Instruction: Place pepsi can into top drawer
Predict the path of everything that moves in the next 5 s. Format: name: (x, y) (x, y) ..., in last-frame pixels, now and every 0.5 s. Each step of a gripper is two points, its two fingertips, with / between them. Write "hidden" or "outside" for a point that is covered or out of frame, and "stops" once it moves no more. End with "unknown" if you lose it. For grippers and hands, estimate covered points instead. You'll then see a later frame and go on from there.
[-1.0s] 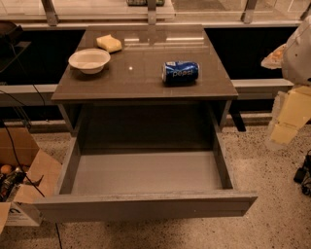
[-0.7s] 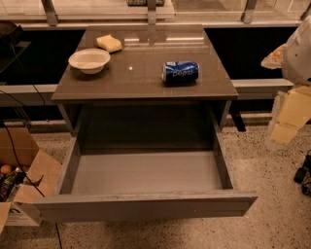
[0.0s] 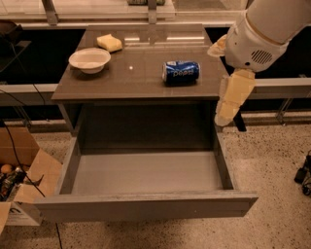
blue pepsi can: (181, 72) (181, 72) (181, 72) (181, 72) (181, 72) (181, 72) (180, 71) (177, 66) (169, 66) (147, 102) (139, 136)
robot gripper with yellow fingers: (221, 123)/(209, 53) (195, 103)/(189, 42) (190, 105)/(188, 47) (181, 100)/(185, 49) (178, 93)/(185, 49) (179, 89)/(185, 54) (180, 82)/(184, 62) (178, 78)/(182, 56) (170, 80)/(174, 53) (149, 116)/(154, 89) (142, 149)/(147, 125)

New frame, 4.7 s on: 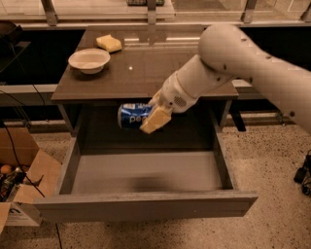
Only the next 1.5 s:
blue pepsi can: (141, 117) (139, 145) (140, 160) (144, 167)
robot gripper with yellow fingers: (143, 130)/(148, 105) (141, 158)/(146, 135) (140, 170)/(145, 148) (141, 175)/(146, 154)

